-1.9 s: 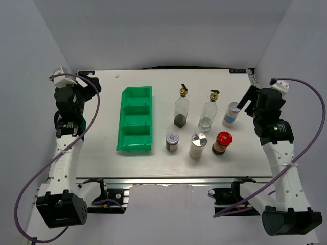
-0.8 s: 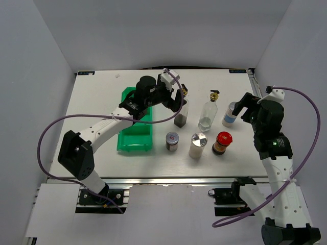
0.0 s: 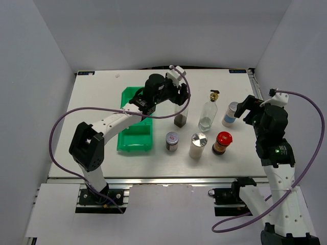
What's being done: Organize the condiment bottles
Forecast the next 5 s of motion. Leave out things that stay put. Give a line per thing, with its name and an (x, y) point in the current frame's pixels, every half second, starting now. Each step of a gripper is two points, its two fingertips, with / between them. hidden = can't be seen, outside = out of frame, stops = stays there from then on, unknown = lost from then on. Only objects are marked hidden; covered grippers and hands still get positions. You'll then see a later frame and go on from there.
glass bottle with dark contents: (181, 108) (182, 108) (181, 108) (173, 74) (138, 74) (138, 78) (142, 83) (143, 85) stops
robot's left gripper: (182, 88)/(191, 95) (183, 90)/(191, 96) (182, 91)/(188, 95) (170, 55)/(177, 57) (130, 48)/(137, 47) (133, 56)/(139, 56) (137, 63)/(144, 63) (139, 66)/(145, 66) (137, 69)/(152, 70) (132, 63)/(149, 65) (159, 70)/(175, 77)

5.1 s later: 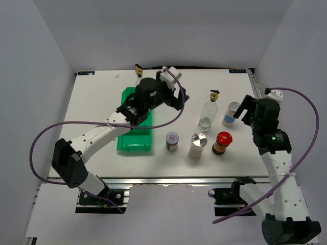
clear glass bottle with gold spout: (208, 113) (208, 113) (208, 113) (207, 111) (203, 105) (186, 84) (139, 96) (116, 89) (121, 81) (125, 80) (128, 80)
robot's left gripper: (173, 84)/(188, 95) (196, 92)/(208, 103) (206, 89)/(218, 101) (213, 94)/(219, 99) (211, 87)/(216, 92) (188, 55)/(197, 58) (129, 71)/(138, 70) (104, 72)/(112, 69) (109, 65)/(116, 63) (116, 63)/(123, 62) (117, 59)/(124, 58)

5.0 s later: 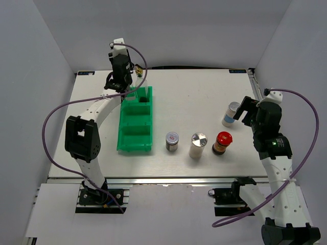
blue-label shaker: (231, 114) (231, 114) (231, 114) (231, 114) (231, 114) (231, 114) (230, 112) (230, 110) (228, 105) (189, 103) (148, 104)
robot's left gripper: (118, 59)/(125, 58) (118, 60)/(125, 59) (124, 72)/(131, 71) (122, 70)/(134, 69) (118, 61)/(130, 59) (106, 48)/(123, 44) (88, 80)/(105, 70) (86, 95)/(102, 84) (86, 96)/(102, 85) (89, 96)/(105, 86) (90, 98)/(106, 88)
robot's right gripper: (239, 109)/(257, 114) (238, 109)/(257, 115) (238, 109)/(257, 115) (238, 109)/(256, 115) (238, 109)/(256, 115) (235, 110)/(253, 115) (228, 109)/(245, 113) (228, 110)/(242, 113) (225, 101)/(237, 102) (181, 95)/(192, 89) (143, 103)/(152, 95)

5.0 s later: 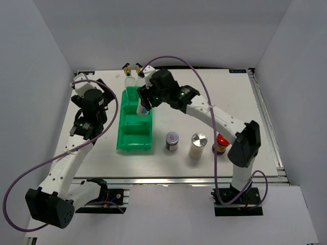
robot's left gripper: (90, 98)/(106, 88) (90, 100)/(106, 90) (90, 100)/(106, 90) (91, 100)/(107, 90) (98, 92)/(114, 84) (165, 106)/(181, 111) (195, 131)/(208, 142) (194, 137)/(207, 149) (197, 138)/(206, 148) (190, 114)/(202, 123) (132, 79)/(149, 78)
robot's right gripper: (142, 103)/(151, 96) (141, 106)/(151, 100) (141, 111)/(150, 105) (137, 113)/(150, 105) (141, 98)/(156, 89) (214, 97)/(231, 101) (228, 105)/(243, 112) stops

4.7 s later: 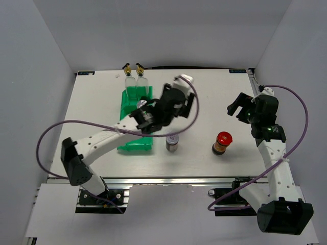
beige shaker with silver lid: hidden hidden (119, 101) (125, 103) (128, 106) (130, 109) stops
red-lid sauce jar: (222, 143) (222, 143) (222, 143) (222, 143) (222, 143) (222, 143) (222, 143) (222, 143) (222, 143) (208, 129) (174, 119)
robot's left gripper: (173, 98)/(188, 103) (115, 84)/(132, 80) (106, 94)/(120, 89) (116, 98)/(129, 94) (119, 102)/(133, 98) (122, 106)/(135, 103) (121, 104)/(137, 101) (106, 94)/(123, 88) (90, 102)/(106, 93) stops
robot's right gripper: (229, 107)/(244, 113) (228, 107)/(243, 113) (228, 107)/(243, 113) (227, 108)/(242, 113) (227, 108)/(242, 113) (228, 108)/(243, 114) (223, 122)/(238, 128) (215, 133)/(232, 136) (216, 138)/(231, 141) (216, 135)/(230, 137) (166, 115)/(178, 107)

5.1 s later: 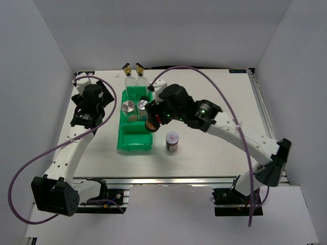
red-lid sauce jar: (154, 121) (142, 129) (144, 134) (143, 135) (143, 134) (143, 134) (143, 134) hidden hidden (143, 134) (143, 134)
small jar with grey lid: (172, 141) (172, 141) (172, 141) (172, 141) (172, 141) (172, 141) (172, 141) (172, 141) (163, 134) (136, 119) (123, 117)
robot's left gripper: (89, 103)/(105, 94) (90, 102)/(106, 92) (91, 101)/(106, 92) (92, 99)/(108, 90) (96, 79)/(113, 71) (165, 103)/(182, 108) (167, 130)/(181, 139) (167, 137)/(178, 144) (167, 130)/(178, 136) (126, 106)/(140, 103) (109, 119)/(122, 114)
robot's right gripper: (149, 119)/(161, 110) (135, 128)/(144, 118) (138, 136)/(147, 127) (135, 135)/(147, 125) (161, 114)/(177, 107) (220, 111)/(237, 116) (217, 115)/(233, 119) stops

